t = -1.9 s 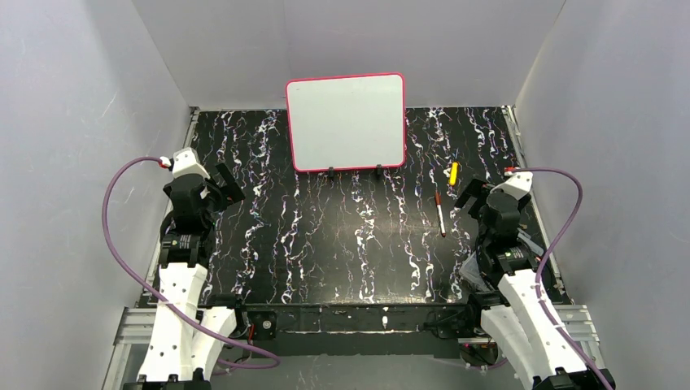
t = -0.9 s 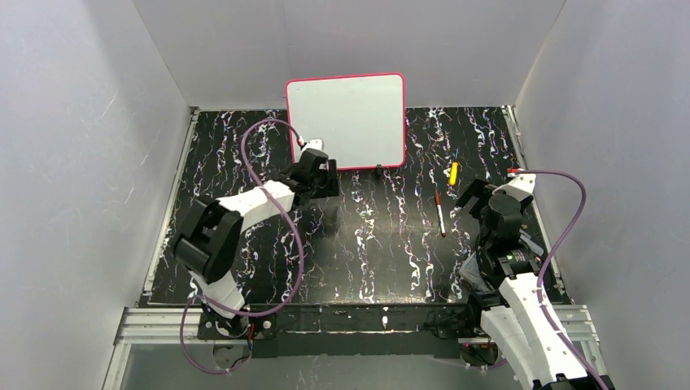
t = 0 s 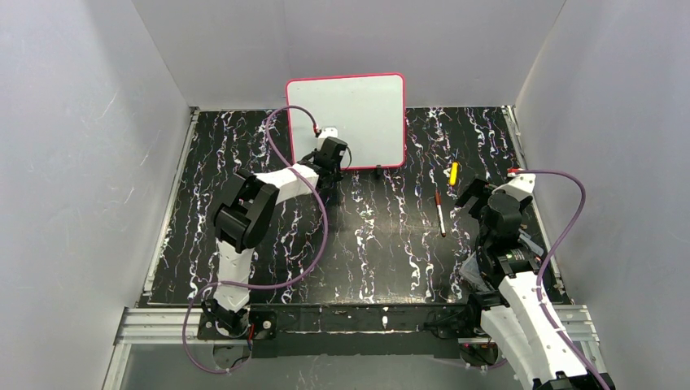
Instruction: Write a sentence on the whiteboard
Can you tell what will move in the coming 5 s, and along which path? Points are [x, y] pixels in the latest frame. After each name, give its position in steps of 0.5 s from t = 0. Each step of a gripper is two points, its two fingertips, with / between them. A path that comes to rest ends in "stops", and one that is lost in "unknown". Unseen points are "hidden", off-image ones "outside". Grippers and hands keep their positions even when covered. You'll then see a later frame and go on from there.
red-framed whiteboard: [346, 123] [344, 130] [343, 152] [348, 180] [349, 187] stops
white marker: [440, 215] [440, 215] [440, 215] [440, 215] [440, 215] [440, 215] [440, 215] [440, 212] [439, 199] [388, 207] [355, 213]
red marker cap: [438, 198] [438, 198] [438, 198] [438, 198] [438, 198] [438, 198] [438, 198] [438, 195] [441, 179] [380, 188] [342, 194]
robot's left gripper: [328, 172]/[332, 172] [326, 176]/[329, 176] [323, 204]/[326, 204] [326, 232]/[330, 232] [325, 245]/[342, 247] [326, 233]/[358, 244] [312, 188]/[342, 199] [309, 189]/[338, 201] [309, 184]/[337, 193] [342, 180]/[362, 178] [335, 185]/[349, 183]
robot's right gripper: [468, 186]/[498, 198] [467, 186]/[498, 198] [467, 186]/[498, 198] [467, 186]/[497, 198] [463, 188]/[493, 199] [443, 215]/[458, 218] [438, 220]/[449, 222] [438, 218]/[445, 220] [444, 196]/[444, 196] [379, 201]/[379, 201] [354, 215]/[354, 215]

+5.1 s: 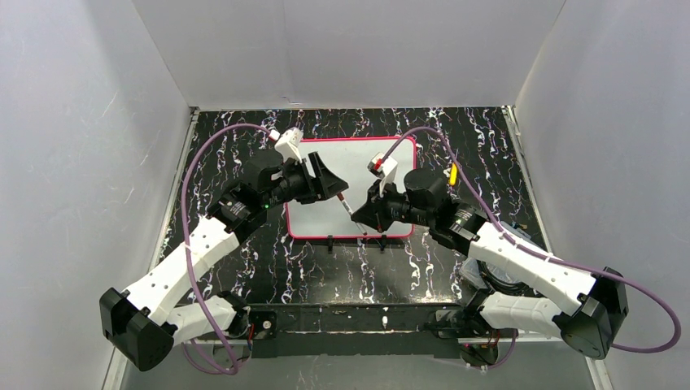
white marker: [353, 213] [350, 211] [348, 203] [344, 197] [341, 199] [340, 205] [355, 193] [374, 177] [378, 171] [393, 163] [389, 181]
red marker cap: [340, 195] [338, 192] [333, 184] [328, 180] [322, 178] [298, 168] [269, 210] [260, 225] stops
robot's left gripper: [332, 187]/[347, 184] [338, 185]/[341, 184] [336, 175]/[338, 174] [332, 172]/[333, 171] [327, 171]/[328, 170] [297, 154]/[298, 152] [257, 198]/[259, 196] [252, 227]/[263, 215] [225, 191]/[251, 175] [263, 157]/[280, 151] [277, 158]/[291, 152]
robot's right gripper: [353, 214]/[353, 214] [349, 213]/[349, 213] [342, 211]/[356, 197] [336, 206]/[341, 201] [335, 204]/[336, 203] [342, 218]/[343, 217] [361, 207]/[362, 206] [374, 186]/[375, 186] [381, 185]/[382, 184] [391, 177]/[393, 176] [390, 193]/[391, 192]

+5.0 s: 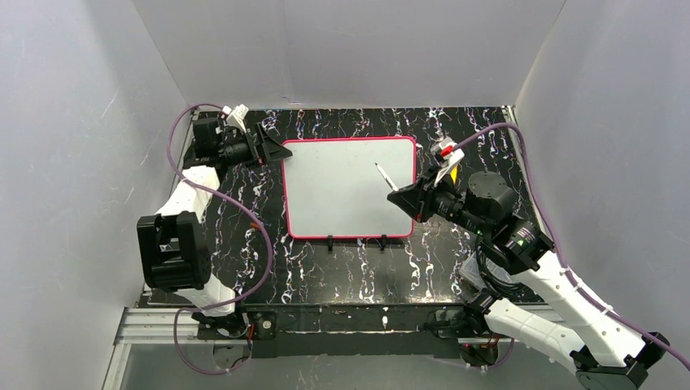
red-framed whiteboard: [349, 187] [350, 188] [353, 190] [355, 191] [361, 194] stops
white marker: [389, 182] [387, 185] [385, 187] [384, 187] [385, 188] [389, 185] [377, 190] [354, 200] [339, 196] [327, 193] [327, 191]
robot's left gripper: [278, 158]/[292, 152] [294, 166]/[308, 164] [295, 173]/[313, 171] [299, 180]/[318, 177] [305, 186]/[324, 182] [305, 198]/[327, 196] [295, 181]/[312, 180] [303, 176]/[313, 176] [302, 180]/[309, 181] stops
robot's right gripper: [390, 193]/[391, 193] [386, 196]/[387, 195] [385, 198]/[386, 198] [384, 198]/[386, 197] [384, 199]/[386, 198] [389, 195]/[390, 195] [374, 202]/[375, 201] [354, 210]/[355, 209] [336, 205]/[337, 204] [325, 199]/[326, 199] [326, 198]/[328, 198]

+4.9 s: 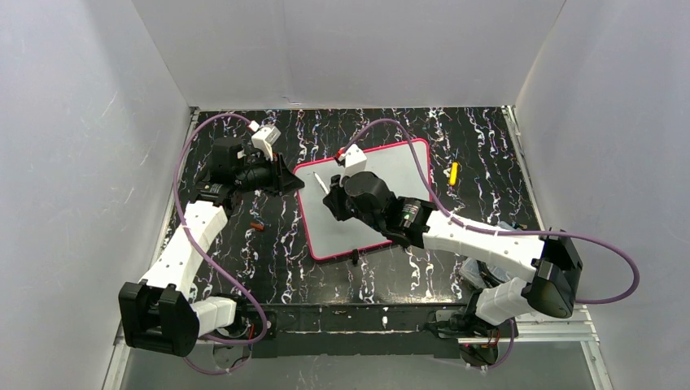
white marker: [327, 191] [327, 190] [324, 190] [326, 195] [329, 199] [326, 209] [325, 211] [331, 204] stops
robot's right gripper: [326, 199]/[327, 198] [327, 198]/[328, 198] [325, 199]/[326, 198] [323, 207]/[324, 207] [333, 210]/[334, 210] [330, 218]/[331, 217] [326, 224]/[327, 223] [332, 213]/[334, 212] [337, 211]/[338, 210] [335, 211]/[337, 210] [338, 221]/[339, 221]

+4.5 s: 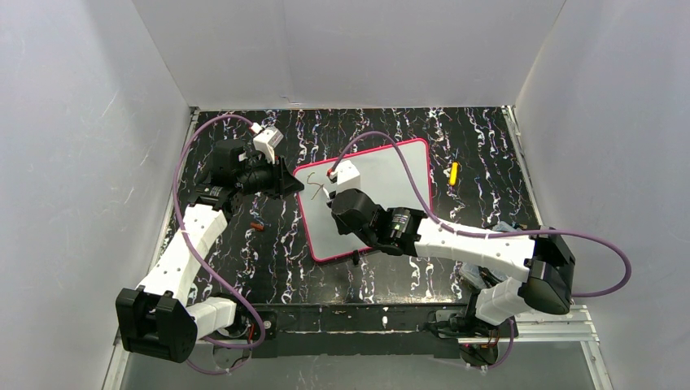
white marker: [331, 199] [332, 203] [333, 206] [332, 201] [333, 197] [338, 198] [341, 206] [341, 207] [341, 201] [342, 196] [345, 196]

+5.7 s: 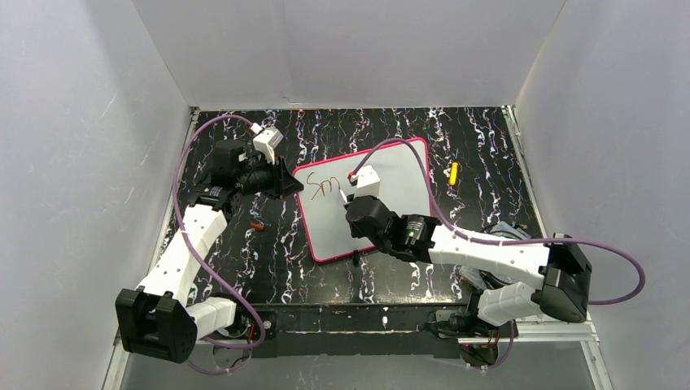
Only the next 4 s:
white marker: [348, 204] [348, 195] [349, 193] [352, 196] [355, 201] [354, 199] [350, 191] stops
robot's right gripper: [349, 214]/[351, 214] [349, 204]/[350, 204] [351, 203]/[353, 202] [353, 203]/[354, 202] [357, 213]/[358, 212] [358, 210]/[359, 210] [350, 200]/[351, 200] stops

